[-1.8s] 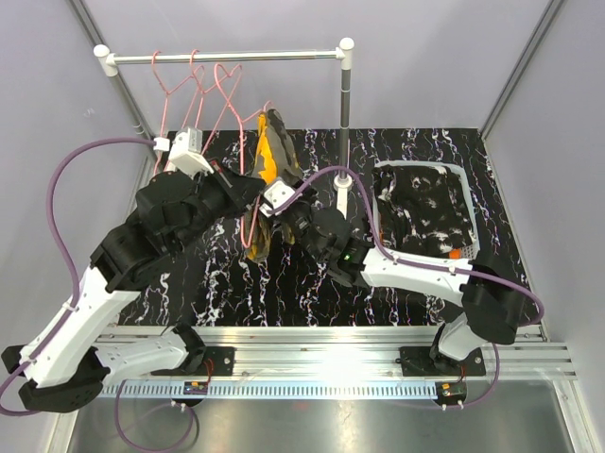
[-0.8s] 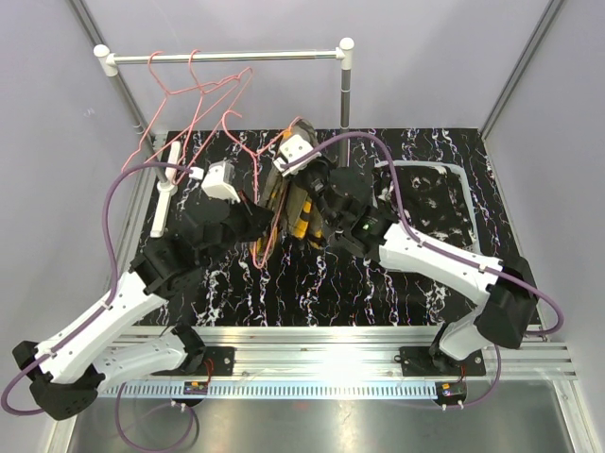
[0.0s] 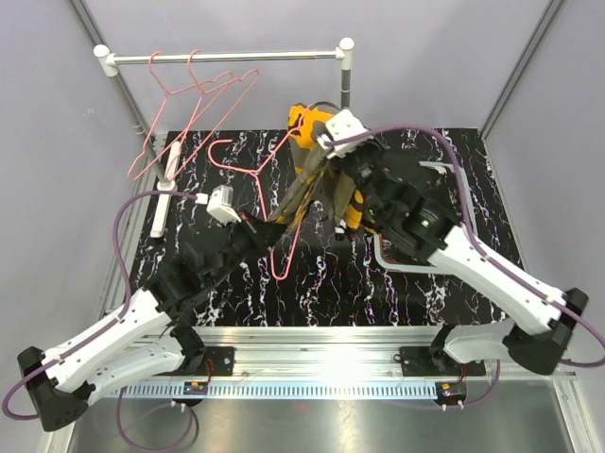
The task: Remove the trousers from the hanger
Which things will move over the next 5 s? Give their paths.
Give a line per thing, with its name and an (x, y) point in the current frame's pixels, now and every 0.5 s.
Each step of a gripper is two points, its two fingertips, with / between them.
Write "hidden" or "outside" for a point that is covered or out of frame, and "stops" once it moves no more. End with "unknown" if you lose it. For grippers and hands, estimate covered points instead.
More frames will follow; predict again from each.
orange camouflage trousers: (320, 170) (339, 168) (358, 167) (386, 167) (425, 162) (492, 194) (465, 215) (432, 215) (423, 215) (420, 217) (419, 218)
pink wire hanger: (270, 191) (276, 195) (281, 200) (277, 211) (258, 231) (257, 232) (256, 235) (253, 239) (245, 231) (235, 219) (229, 182)
robot's left gripper: (284, 226)/(284, 226) (284, 234)/(284, 234) (276, 243)/(276, 243) (277, 242)/(277, 242) (260, 255)/(260, 255) (255, 256)/(255, 256) (254, 260)/(254, 260) (248, 265)/(248, 265) (243, 270)/(243, 270) (235, 250)/(235, 250) (225, 207)/(225, 207)
robot's right gripper: (351, 123)/(354, 121) (393, 132)/(396, 130) (400, 120)/(403, 119) (434, 92)/(438, 90) (481, 99)/(485, 99) (540, 148)/(543, 148) (478, 166)/(480, 165) (421, 159)/(423, 158) (393, 173)/(422, 166) (413, 174)/(444, 185) (404, 201)/(434, 211)

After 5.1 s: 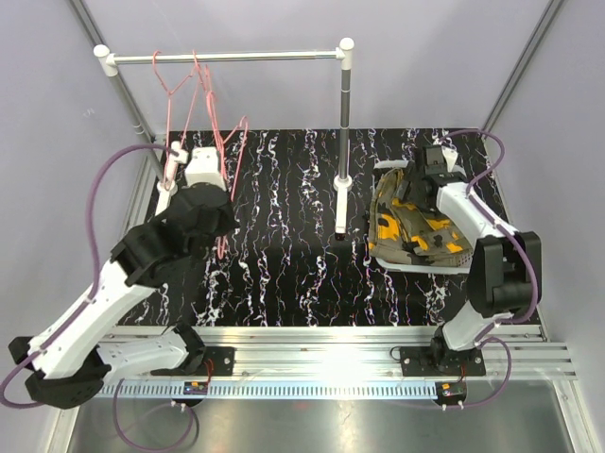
pink wire hanger: (227, 170) (235, 129) (238, 106) (257, 120) (259, 122) (267, 148) (259, 139) (255, 100) (260, 115) (263, 115) (262, 123)
robot's left gripper: (229, 201)/(229, 201) (237, 155)/(237, 155) (243, 120)/(243, 120) (257, 150)/(258, 150) (258, 150)/(258, 150) (266, 170)/(267, 170) (255, 159)/(255, 159) (251, 120)/(251, 120) (256, 140)/(257, 140) (222, 139)/(260, 135) (164, 197)/(204, 190)
robot's right gripper: (406, 198)/(436, 209) (413, 176)/(446, 186) (391, 196)/(419, 202) (388, 202)/(414, 207) (390, 206)/(416, 210) (392, 206)/(418, 210) (394, 207)/(421, 210) (396, 202)/(424, 204) (398, 204)/(426, 205) (412, 212)/(445, 213) (449, 228)/(491, 233)

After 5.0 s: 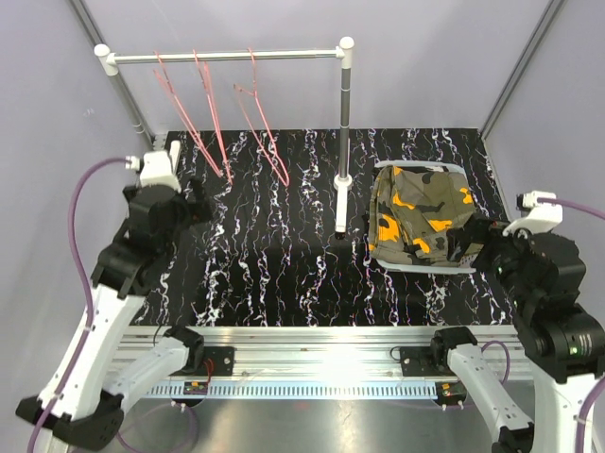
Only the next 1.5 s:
pink wire hanger: (262, 124) (267, 110) (264, 116) (269, 110)
robot's left gripper: (161, 205)/(201, 197) (145, 248)/(184, 238) stops
robot's right gripper: (450, 230)/(492, 235) (441, 241)/(481, 244) (438, 239)/(477, 241) (436, 236)/(475, 237)

